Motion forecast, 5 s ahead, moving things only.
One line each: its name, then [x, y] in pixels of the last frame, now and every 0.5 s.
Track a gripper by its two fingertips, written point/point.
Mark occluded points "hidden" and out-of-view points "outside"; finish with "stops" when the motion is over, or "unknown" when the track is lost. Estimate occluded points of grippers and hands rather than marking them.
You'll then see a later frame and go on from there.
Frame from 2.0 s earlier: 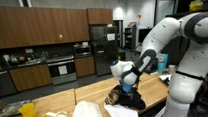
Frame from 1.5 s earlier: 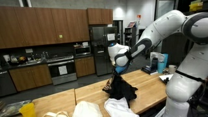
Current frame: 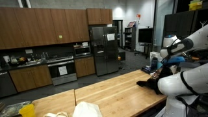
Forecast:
black garment with printed graphic: [157, 82] [150, 82] [143, 82] [143, 83] stops
gripper: [169, 68]/[168, 69] [150, 66]/[149, 66] [136, 72]/[135, 73] [136, 75]/[134, 75] [130, 74]/[127, 76] [115, 74]/[111, 78] [115, 74]/[112, 78] [102, 80]/[100, 85] [90, 94]/[90, 100] [89, 106]/[94, 110] [89, 103]/[95, 106]

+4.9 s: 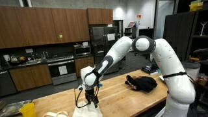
cream canvas tote bag: [85, 112] [85, 112] [85, 112] [85, 111] [86, 103] [99, 89] [112, 78] [128, 75] [142, 75] [149, 80] [149, 83]
gripper: [90, 104]/[96, 107] [84, 101]/[91, 105] [85, 104]/[89, 107] [87, 103]/[88, 104] [86, 86]/[86, 86] [97, 69]/[97, 69] [114, 64]/[114, 64] [131, 62]/[131, 62] [153, 59]/[153, 59] [162, 58]/[161, 59] [161, 59]/[158, 61]

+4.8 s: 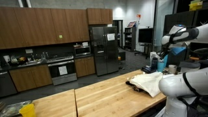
gripper: [162, 59]/[161, 60] [149, 61]/[146, 64] [126, 67]/[125, 72] [118, 82]/[119, 89] [116, 86]/[118, 92] stops

